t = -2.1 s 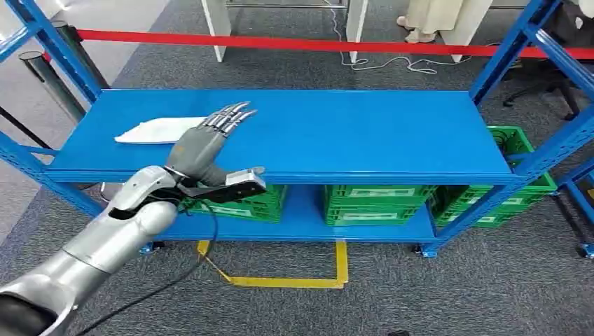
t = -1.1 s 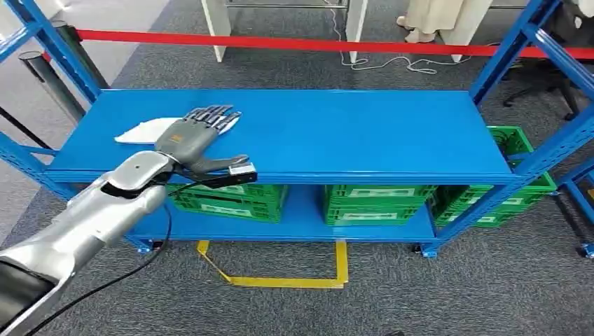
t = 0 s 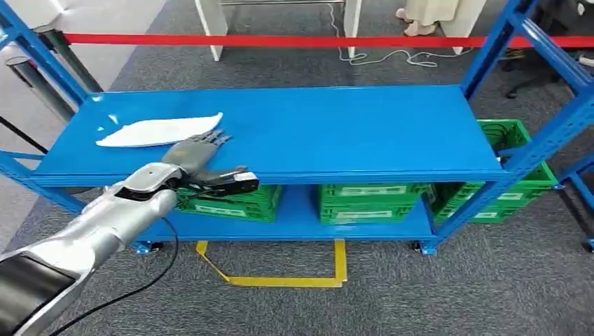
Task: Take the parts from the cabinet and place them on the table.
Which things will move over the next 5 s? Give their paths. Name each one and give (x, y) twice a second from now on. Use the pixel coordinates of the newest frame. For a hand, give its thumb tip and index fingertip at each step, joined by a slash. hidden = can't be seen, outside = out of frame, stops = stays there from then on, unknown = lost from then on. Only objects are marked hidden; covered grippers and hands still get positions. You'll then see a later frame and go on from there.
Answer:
white curved plastic part: (161, 131) (162, 131) (155, 132) (153, 134) (145, 139) (141, 144) (138, 149) (145, 150) stops
left robot hand: (246, 168)/(231, 136) (233, 152)/(208, 126) (221, 146)/(190, 120) (217, 150)/(187, 124) (220, 153)/(191, 127) (220, 153)/(189, 128) (219, 154)/(187, 129) (226, 165)/(199, 133) (229, 179)/(210, 141) (225, 181)/(203, 142) (213, 177)/(184, 137)

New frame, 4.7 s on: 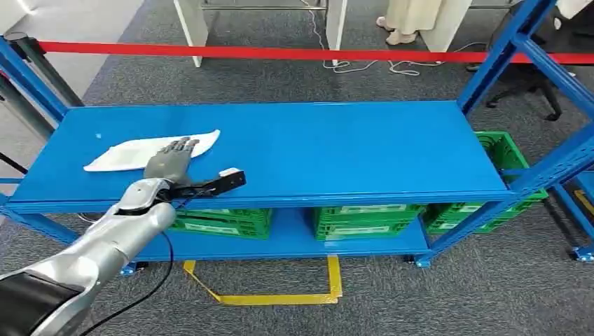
white curved plastic part: (151, 152) (140, 155) (141, 155) (137, 156) (141, 156) (144, 154) (161, 146) (191, 134) (155, 111) (81, 93) (56, 101)
left robot hand: (223, 179)/(199, 140) (210, 176)/(178, 137) (193, 173)/(156, 134) (174, 179)/(138, 140) (162, 185)/(137, 157) (155, 186)/(139, 167) (170, 178)/(157, 166) (198, 164)/(187, 161) (176, 140)/(159, 140) (124, 124)/(109, 131) (97, 127)/(84, 137)

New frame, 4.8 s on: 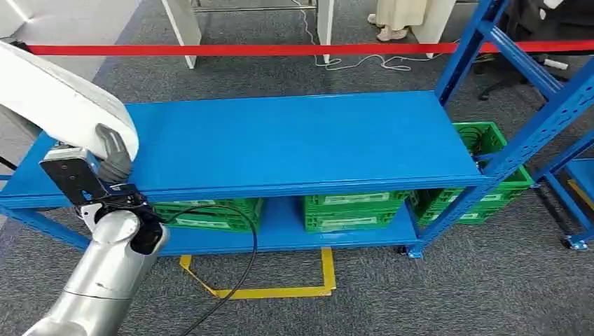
white curved plastic part: (58, 98) (53, 106) (52, 103) (49, 101) (43, 108) (37, 117) (37, 121) (39, 123) (38, 122) (40, 118) (42, 117)
left robot hand: (98, 125)/(85, 136) (94, 129)/(81, 138) (94, 128)/(80, 137) (91, 127)/(78, 137) (83, 132)/(70, 142) (73, 138)/(61, 148) (74, 142)/(61, 152) (77, 145)/(64, 154) (76, 143)/(63, 153) (79, 143)/(65, 151) (82, 142)/(68, 151)

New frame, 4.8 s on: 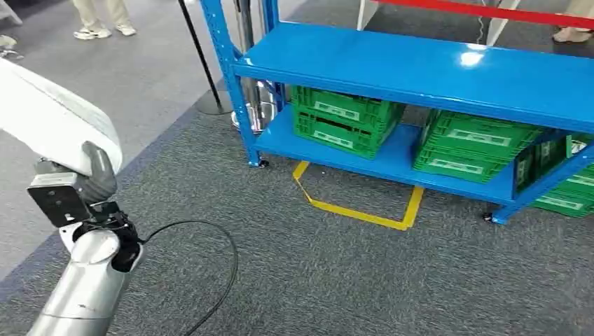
white curved plastic part: (45, 115) (38, 119) (37, 120) (36, 122) (37, 122) (32, 119) (34, 123) (25, 131) (31, 131) (25, 133) (23, 128)
left robot hand: (85, 142)/(71, 150) (77, 141)/(64, 151) (76, 142)/(63, 152) (75, 143)/(62, 153) (76, 144)/(63, 153) (70, 140)/(57, 150) (72, 145)/(59, 155) (64, 150)/(52, 160) (70, 152)/(58, 162) (63, 151)/(51, 161) (60, 146)/(48, 157)

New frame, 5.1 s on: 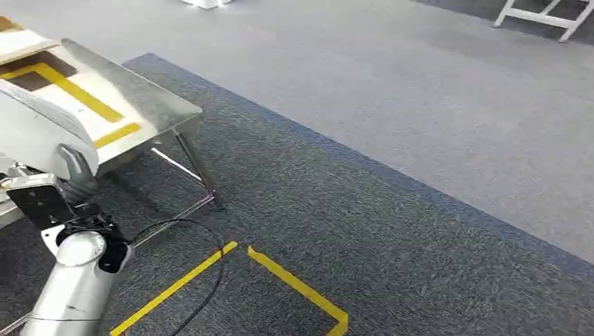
white curved plastic part: (23, 127) (19, 124) (18, 126) (17, 125) (19, 123) (24, 123) (29, 122) (29, 119) (47, 104) (59, 102) (84, 120)
left robot hand: (59, 145)/(47, 156) (55, 142)/(44, 153) (52, 143)/(41, 154) (51, 142)/(40, 153) (53, 139)/(42, 151) (60, 141)/(48, 152) (66, 144)/(53, 153) (66, 145)/(53, 152) (92, 142)/(74, 147) (101, 143)/(83, 146) (111, 158)/(95, 155)

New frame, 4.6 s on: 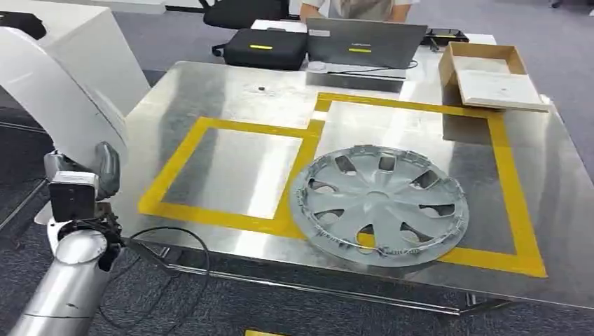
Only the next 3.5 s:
white curved plastic part: (61, 102) (90, 124) (118, 146) (140, 162) (150, 167) (151, 173) (152, 174) (165, 172)
left robot hand: (102, 143)/(84, 146) (113, 162)/(97, 158) (124, 181)/(111, 169) (136, 194)/(126, 171) (150, 197)/(142, 156) (160, 191)/(152, 146) (153, 183)/(139, 148) (139, 190)/(119, 153)

